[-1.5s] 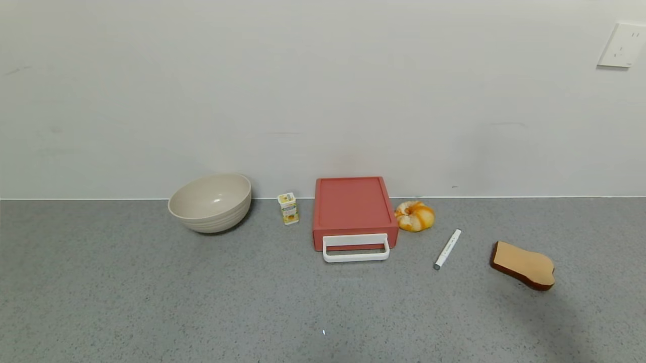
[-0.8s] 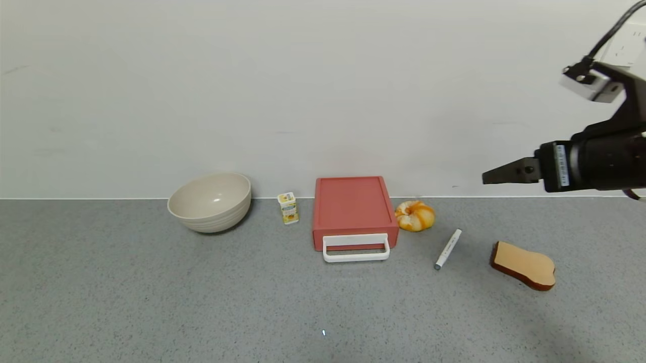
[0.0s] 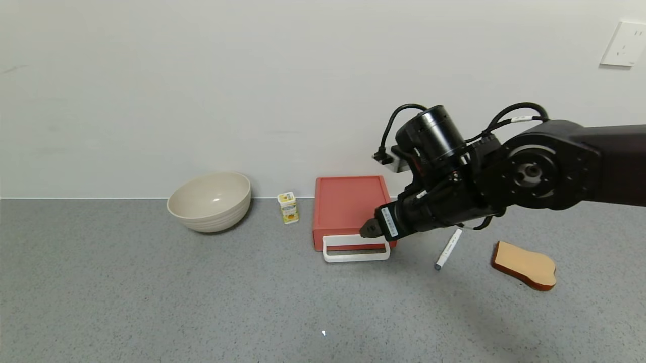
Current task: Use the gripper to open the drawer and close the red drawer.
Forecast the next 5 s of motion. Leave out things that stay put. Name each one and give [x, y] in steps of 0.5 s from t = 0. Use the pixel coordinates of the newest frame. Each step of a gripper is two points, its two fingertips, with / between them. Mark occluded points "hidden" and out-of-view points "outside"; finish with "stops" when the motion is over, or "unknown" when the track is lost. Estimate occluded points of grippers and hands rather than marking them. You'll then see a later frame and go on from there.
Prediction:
red drawer with white handle: [354, 220] [354, 220] [354, 220] [354, 220] [354, 220] [354, 220] [354, 222] [355, 227] [357, 239] [359, 251] [361, 262]
robot's right gripper: [363, 234]/[407, 218] [340, 260]/[373, 231] [327, 260]/[356, 232] [324, 272]/[352, 244] [318, 273]/[345, 246] [318, 277]/[345, 250] [317, 284]/[344, 257] [317, 297]/[346, 269] [317, 314]/[350, 285] [315, 330]/[350, 299] [315, 348]/[353, 315]

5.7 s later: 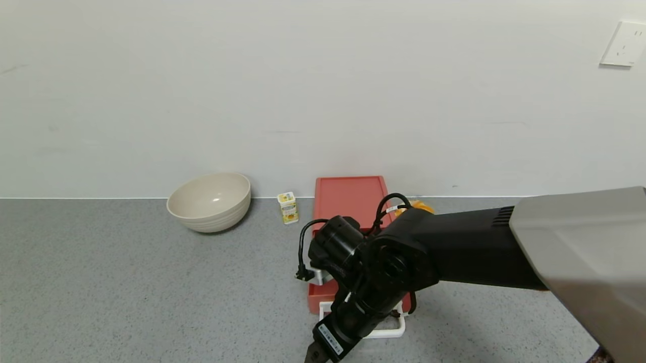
robot's right gripper: outside/[351, 330] outside/[351, 338] [308, 359]/[353, 321] [351, 327]/[387, 280] [420, 285]/[455, 247] [465, 245]/[499, 221] [480, 228]/[518, 215] [480, 228]/[517, 216] [478, 228]/[516, 217] [469, 230]/[509, 221] [436, 254]/[481, 247]

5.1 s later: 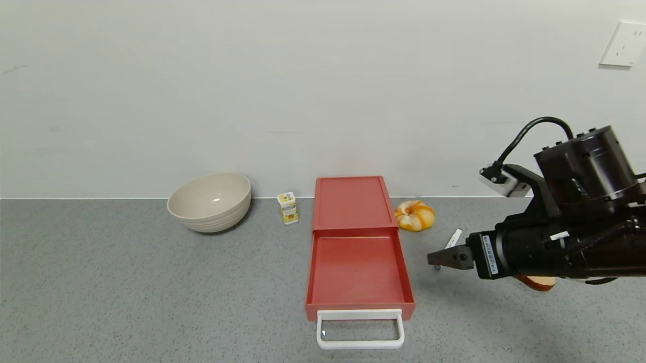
red drawer with white handle: [359, 283] [359, 283] [359, 283] [359, 283] [359, 282] [360, 280] [360, 277] [360, 274] [360, 265] [359, 256] [358, 247]
robot's right gripper: [431, 258]/[477, 251] [386, 293]/[437, 282] [361, 318]/[414, 305] [341, 320]/[394, 308] [334, 321]/[386, 310] [334, 320]/[386, 311] [336, 315]/[387, 306] [336, 303]/[386, 295] [332, 285]/[380, 280] [329, 277]/[376, 273] [328, 268]/[373, 265]

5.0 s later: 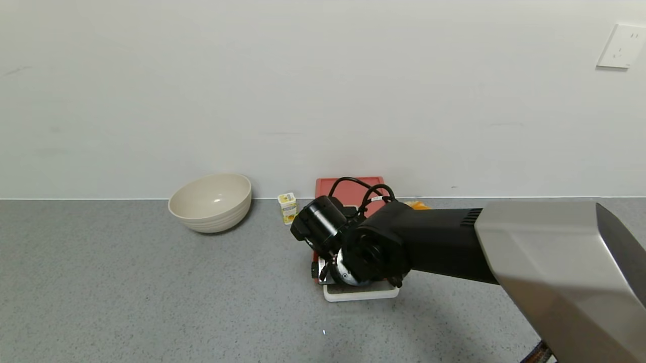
red drawer with white handle: [358, 247] [356, 235] [355, 226] [355, 223] stops
robot's right gripper: [328, 268]/[373, 265] [328, 256]/[372, 253] [328, 245]/[370, 243] [328, 242]/[369, 239] [327, 241]/[367, 238] [326, 241]/[366, 237] [324, 238]/[367, 231] [332, 234]/[381, 219] [377, 241]/[425, 216] [467, 250]/[513, 222] [596, 262]/[639, 235]

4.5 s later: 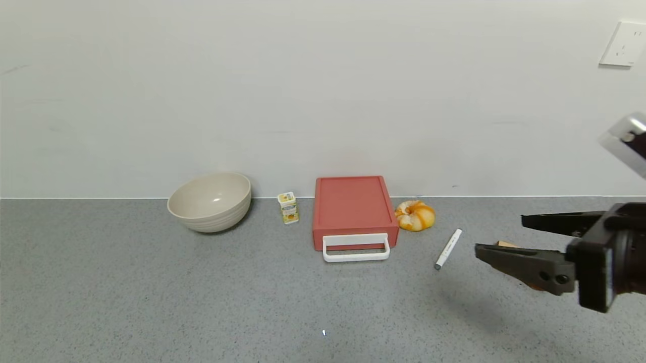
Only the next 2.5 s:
robot's right gripper: [474, 250]/[520, 222] [605, 263]/outside outside outside outside outside

